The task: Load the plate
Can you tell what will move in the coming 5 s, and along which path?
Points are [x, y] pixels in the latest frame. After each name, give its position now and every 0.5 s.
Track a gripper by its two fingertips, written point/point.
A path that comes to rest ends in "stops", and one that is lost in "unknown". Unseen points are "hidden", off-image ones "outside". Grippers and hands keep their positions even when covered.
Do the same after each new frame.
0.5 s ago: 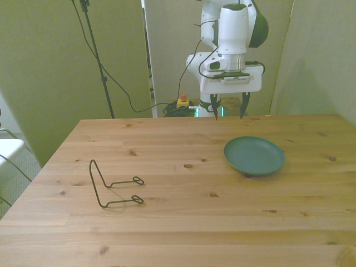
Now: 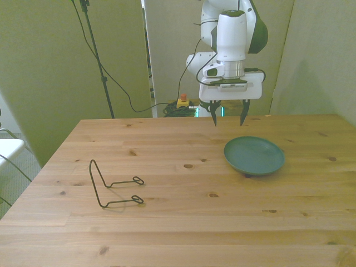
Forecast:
green plate: [254, 156] [254, 156] [254, 156] [254, 156] [254, 156] [254, 156] [255, 156] [255, 157] [253, 155] [248, 135] [217, 124]
robot gripper: [216, 127]/[241, 126] [209, 139]/[234, 135] [201, 150]/[226, 145] [211, 155]/[236, 149] [220, 160]/[246, 154] [223, 161]/[242, 156] [224, 160]/[235, 158] [225, 160]/[229, 159] [224, 150]/[227, 149] [220, 127]/[223, 125] [192, 106]/[196, 104]

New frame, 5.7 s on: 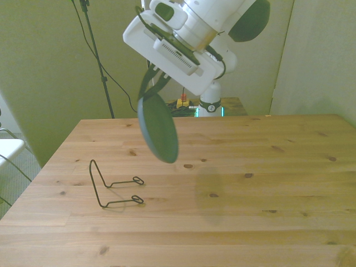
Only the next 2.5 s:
green plate: [158, 127] [106, 132] [109, 150] [112, 160] [111, 165] [110, 170]
robot gripper: [138, 101]/[142, 101] [84, 104]/[89, 103] [87, 125]/[92, 125] [91, 136]/[96, 136] [90, 136]/[101, 139] [89, 135]/[105, 142]

